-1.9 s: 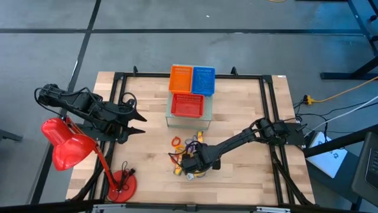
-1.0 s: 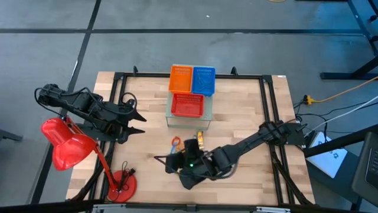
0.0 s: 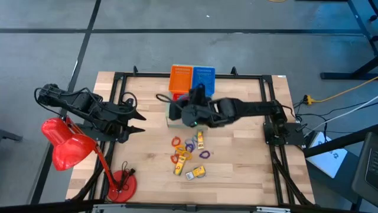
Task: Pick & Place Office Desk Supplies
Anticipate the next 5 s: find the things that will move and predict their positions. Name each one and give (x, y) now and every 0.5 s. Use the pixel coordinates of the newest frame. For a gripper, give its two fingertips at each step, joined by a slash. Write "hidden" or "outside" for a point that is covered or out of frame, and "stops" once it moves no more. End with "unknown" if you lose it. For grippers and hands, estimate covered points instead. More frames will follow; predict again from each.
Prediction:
blue hair tie: (183, 98) hidden hidden hidden (201, 84) hidden (201, 84) stops
robot's left gripper: (146, 120)/(145, 130) (146, 120)/(145, 130) (146, 119)/(145, 129) (146, 119)/(145, 129) (146, 116)/(145, 126) (148, 108)/(147, 118) (143, 114)/(141, 121) (139, 112)/(137, 119) (140, 111)/(138, 118) (143, 110)/(141, 117) (149, 112)/(147, 119)
robot's right gripper: (179, 100)/(179, 100) (194, 83)/(194, 83) (202, 77)/(202, 77) (204, 79)/(205, 79) (199, 77)/(208, 74) (193, 78)/(201, 75) (191, 94)/(198, 90) (188, 138)/(196, 134) (191, 149)/(198, 147) (190, 140)/(195, 138) (190, 142)/(194, 140)

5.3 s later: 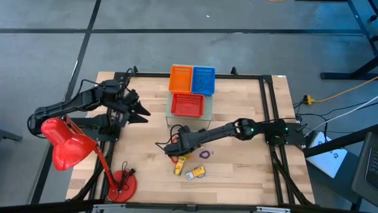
blue hair tie: hidden hidden hidden hidden hidden hidden (195, 108) hidden hidden hidden (203, 82)
robot's left gripper: (151, 115)/(149, 121) (151, 116)/(149, 122) (152, 115)/(150, 120) (152, 117)/(150, 122) (152, 119)/(149, 125) (152, 122)/(149, 128) (151, 126)/(147, 133) (149, 129)/(145, 137) (149, 129)/(145, 137) (149, 131)/(144, 138) (146, 135)/(141, 142)
robot's right gripper: (190, 140)/(194, 138) (186, 144)/(189, 142) (183, 145)/(186, 142) (183, 144)/(185, 142) (188, 142)/(188, 142) (181, 148)/(181, 148) (193, 107)/(193, 107) (202, 74)/(202, 74) (202, 75)/(203, 75) (197, 78)/(205, 75) (183, 120)/(189, 118)

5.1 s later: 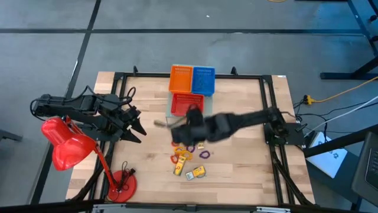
robot's right gripper: (180, 128)/(186, 127) (190, 143)/(195, 141) (190, 141)/(197, 138) (190, 140)/(196, 137) (191, 140)/(196, 138) (194, 138)/(194, 138) (194, 147)/(194, 147) (192, 136)/(192, 136) (203, 85)/(203, 85) (202, 70)/(202, 70) (200, 73)/(201, 73)

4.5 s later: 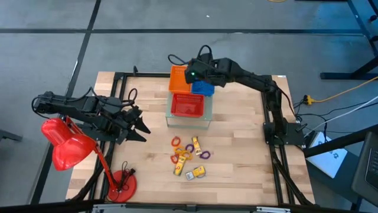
robot's right gripper: (202, 70)/(202, 70) (200, 73)/(201, 73) (197, 75)/(206, 72) (197, 105)/(206, 102) (206, 154)/(214, 151) (205, 174)/(213, 173) (205, 178)/(211, 177) (202, 174)/(208, 173) (204, 173)/(210, 172) (205, 173)/(207, 172) (214, 158)/(214, 158)

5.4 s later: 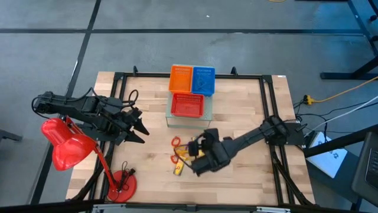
robot's right gripper: (206, 139)/(206, 139) (200, 112)/(200, 112) (213, 76)/(213, 76) (211, 74)/(211, 74) (206, 74)/(213, 73) (200, 92)/(208, 89) (183, 136)/(190, 134) (176, 155)/(179, 153) (169, 156)/(170, 156) (181, 155)/(181, 155) (187, 167)/(187, 166)

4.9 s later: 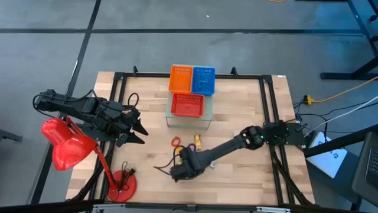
robot's right gripper: (189, 165)/(189, 165) (179, 153)/(179, 153) (176, 158)/(179, 157) (177, 159)/(182, 157) (178, 159)/(181, 158) (170, 161)/(170, 161) (173, 140)/(173, 140) (192, 97)/(192, 97) (198, 77)/(198, 77) (198, 79)/(200, 78) (198, 79)/(205, 76)

